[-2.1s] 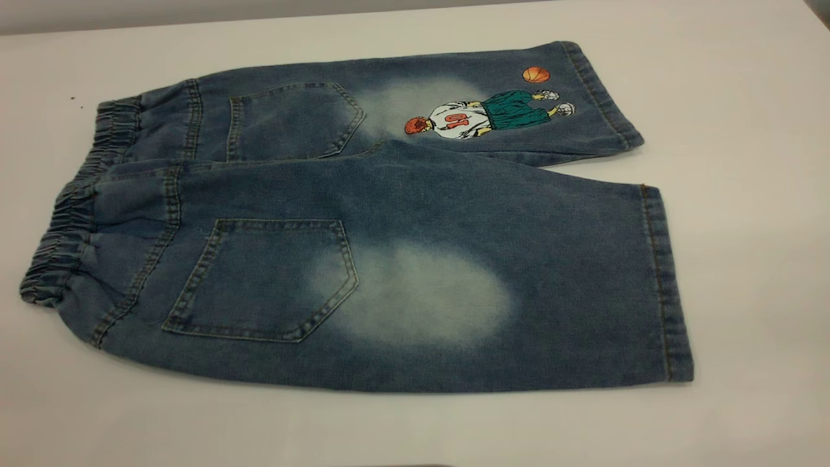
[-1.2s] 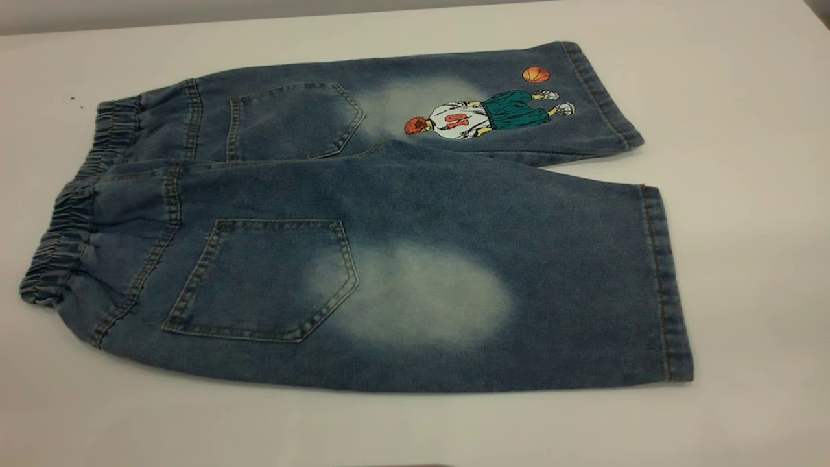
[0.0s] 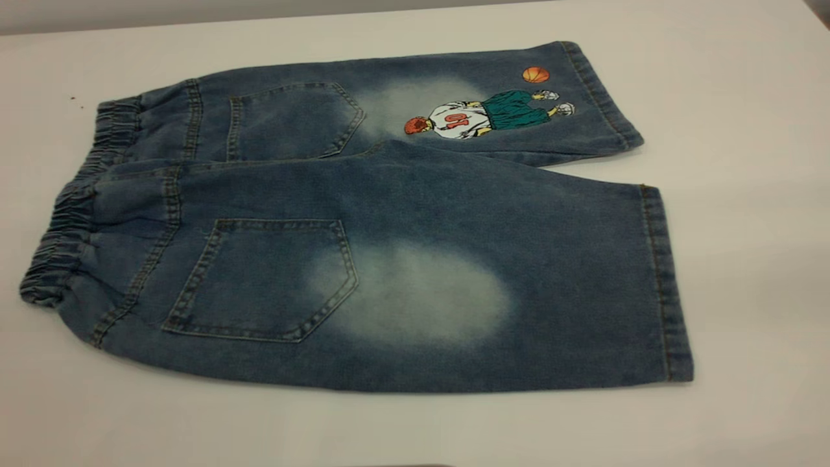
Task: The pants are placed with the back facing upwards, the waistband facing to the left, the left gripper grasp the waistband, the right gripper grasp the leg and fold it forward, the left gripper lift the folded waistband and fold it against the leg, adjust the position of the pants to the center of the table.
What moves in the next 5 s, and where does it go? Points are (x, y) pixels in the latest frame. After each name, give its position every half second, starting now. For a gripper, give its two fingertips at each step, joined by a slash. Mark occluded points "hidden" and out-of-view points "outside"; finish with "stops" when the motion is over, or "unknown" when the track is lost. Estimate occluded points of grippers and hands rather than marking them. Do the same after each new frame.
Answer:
blue denim pants: (373, 226) (373, 226) (373, 226) (373, 226) (373, 226) (372, 224) (368, 223) (368, 223) (367, 222) (363, 219) (318, 207)
left gripper: outside outside outside (64, 254)/(6, 287) (88, 281)/(39, 297) (94, 270)/(76, 274) (82, 227)/(70, 231) (83, 227)/(72, 231) (84, 227)/(73, 231) (84, 227)/(73, 231) (46, 211)/(36, 214)
right gripper: outside outside (803, 138)/(829, 213) (796, 119)/(829, 201) (793, 113)/(829, 196) (772, 183)/(823, 253) (701, 304)/(781, 355) (621, 349)/(683, 403) (599, 351)/(645, 395) (593, 330)/(616, 349) (529, 210)/(550, 233)

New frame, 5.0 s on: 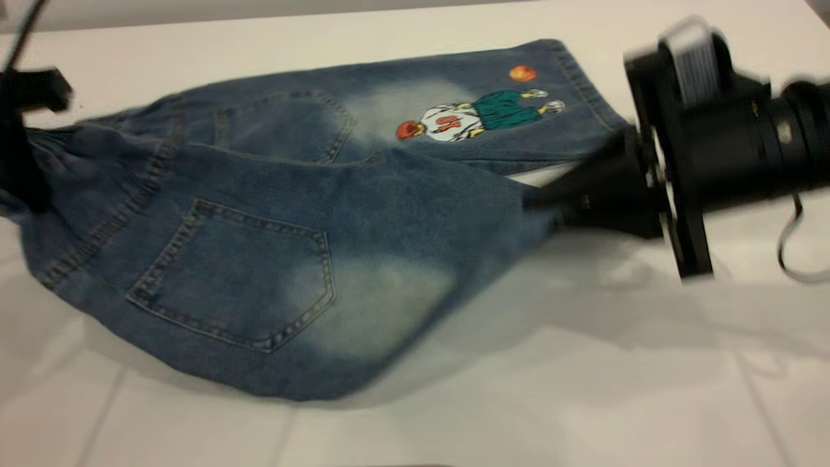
blue denim pants: (314, 206) (294, 171) (305, 154) (316, 138) (325, 126) (327, 125) stops
left gripper: (43, 210)/(32, 213) (44, 177)/(35, 181) (74, 147)/(67, 158) (104, 118)/(100, 134) (127, 88)/(121, 111) (129, 53)/(108, 85) (130, 19)/(95, 60) (95, 28)/(49, 74) (62, 73)/(10, 123) (95, 150)/(47, 207) (118, 151)/(81, 203)
right gripper: (524, 200)/(545, 223) (487, 22)/(499, 45) (493, 24)/(504, 44) (499, 27)/(508, 44) (503, 30)/(511, 44) (502, 35)/(511, 47) (501, 40)/(511, 50) (483, 22)/(493, 33) (464, 0)/(473, 13) (464, 0)/(473, 13) (446, 2)/(461, 20)

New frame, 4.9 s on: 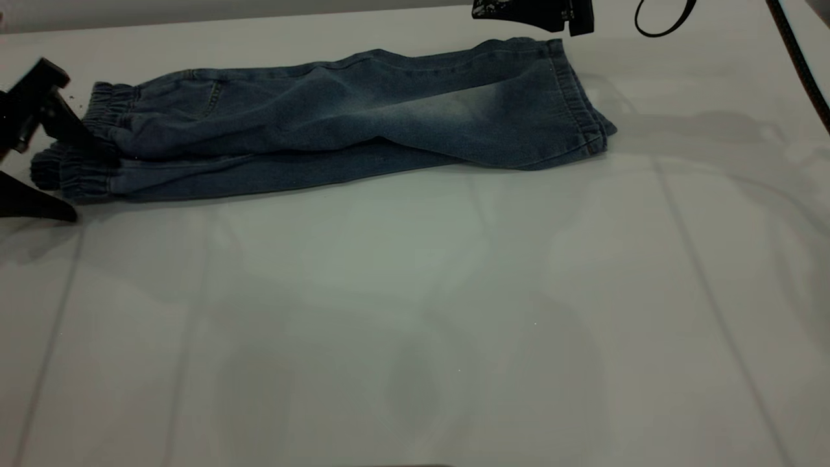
blue denim pants: (328, 123) (339, 116) (343, 109) (325, 106) (326, 104) (360, 112) (384, 121) (393, 126) (401, 132) (404, 138) (390, 145)
left gripper: (119, 160)/(78, 217) (115, 122)/(90, 160) (106, 74)/(93, 97) (86, 8)/(75, 32) outside outside (409, 54)/(396, 70) outside outside outside outside
right gripper: (464, 0)/(473, 13) (388, 9)/(424, 43) (309, 38)/(367, 86) (240, 96)/(299, 138) (228, 34)/(289, 84) outside outside outside outside (359, 73)/(424, 48) (352, 120)/(418, 106)

